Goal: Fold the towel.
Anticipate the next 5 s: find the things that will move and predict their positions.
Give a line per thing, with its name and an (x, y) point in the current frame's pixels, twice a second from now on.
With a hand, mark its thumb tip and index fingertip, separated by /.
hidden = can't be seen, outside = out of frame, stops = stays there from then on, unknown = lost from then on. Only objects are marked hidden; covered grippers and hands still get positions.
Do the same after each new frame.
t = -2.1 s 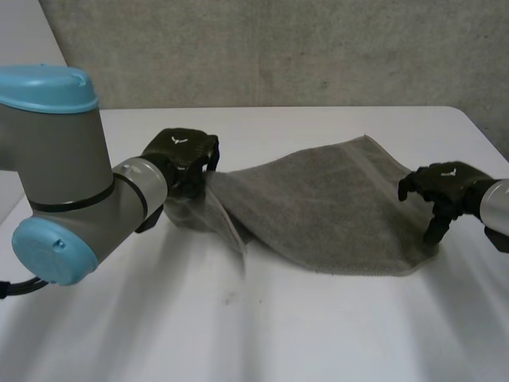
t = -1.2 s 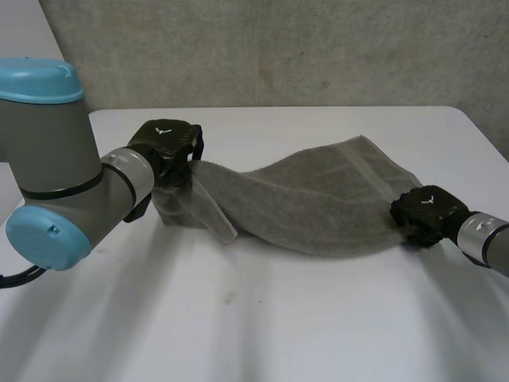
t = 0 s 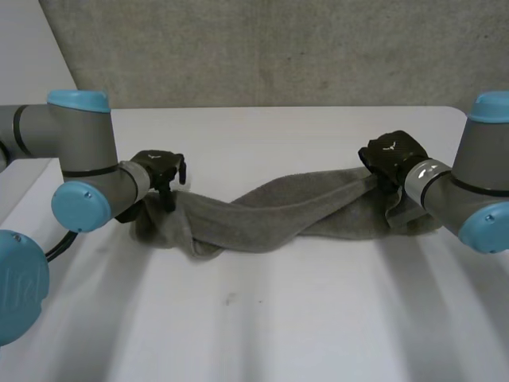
gray towel: (286, 213) (288, 213) (286, 213) (301, 224) (280, 174) (288, 126) (294, 221) (290, 235) (266, 48) (273, 162) (273, 187)
left robot hand: (169, 208)/(183, 182) (181, 239)/(199, 224) (198, 244)/(211, 234) (170, 214)/(182, 204) (167, 122)/(177, 113) (153, 104)/(163, 97) (110, 236)/(118, 233) (147, 251)/(157, 246) outside (144, 210)/(152, 205) (126, 196)/(134, 191)
right robot hand: (382, 185)/(371, 172) (384, 200)/(373, 186) (383, 215)/(372, 201) (418, 244)/(402, 233) (403, 132)/(392, 119) (406, 151)/(393, 139) (431, 263)/(414, 252) (409, 259)/(391, 248) (417, 32)/(407, 17) (375, 192)/(361, 179) (387, 233)/(376, 208)

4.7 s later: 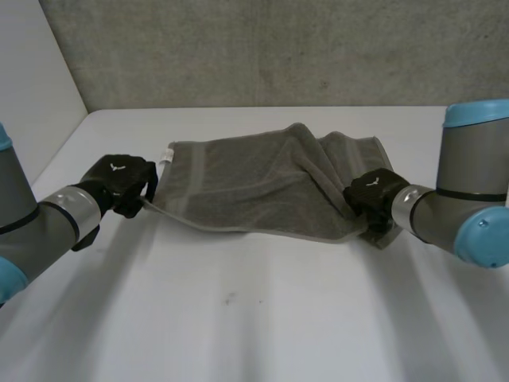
gray towel: (273, 185) (274, 188) (274, 189) (271, 207) (272, 220) (276, 213) (275, 197) (276, 200) (276, 200) (331, 207) (314, 207)
left robot hand: (140, 205)/(148, 201) (116, 189)/(124, 185) (115, 183)/(123, 178) (101, 217)/(110, 213) (95, 230)/(105, 226) (114, 195)/(123, 189) (143, 169)/(154, 144) (152, 185)/(171, 129) (143, 199)/(164, 125) (142, 205)/(163, 126) (142, 201)/(160, 119)
right robot hand: (371, 225)/(356, 213) (398, 239)/(389, 205) (374, 236)/(368, 206) (413, 253)/(401, 236) (431, 247)/(414, 235) (409, 202)/(393, 187) (390, 167)/(377, 138) (404, 173)/(387, 116) (421, 227)/(406, 190) outside (225, 230)/(211, 214)

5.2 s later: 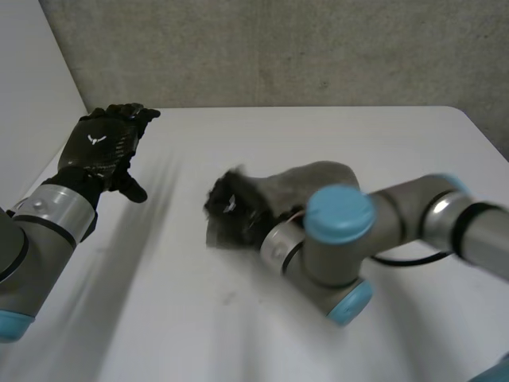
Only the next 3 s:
gray towel: (285, 205) (285, 213) (271, 215) (257, 217) (249, 218) (242, 218) (237, 219)
left robot hand: (142, 197)/(158, 114) (206, 195)/(231, 119) (189, 190)/(208, 113) (172, 185)/(185, 106) (187, 210)/(198, 137) (202, 234)/(212, 169) (212, 248)/(220, 188)
right robot hand: (225, 230)/(211, 214) (324, 205)/(301, 142) (296, 202)/(274, 152) (267, 199)/(247, 162) (273, 220)/(251, 176) (278, 241)/(255, 190) (282, 254)/(258, 199)

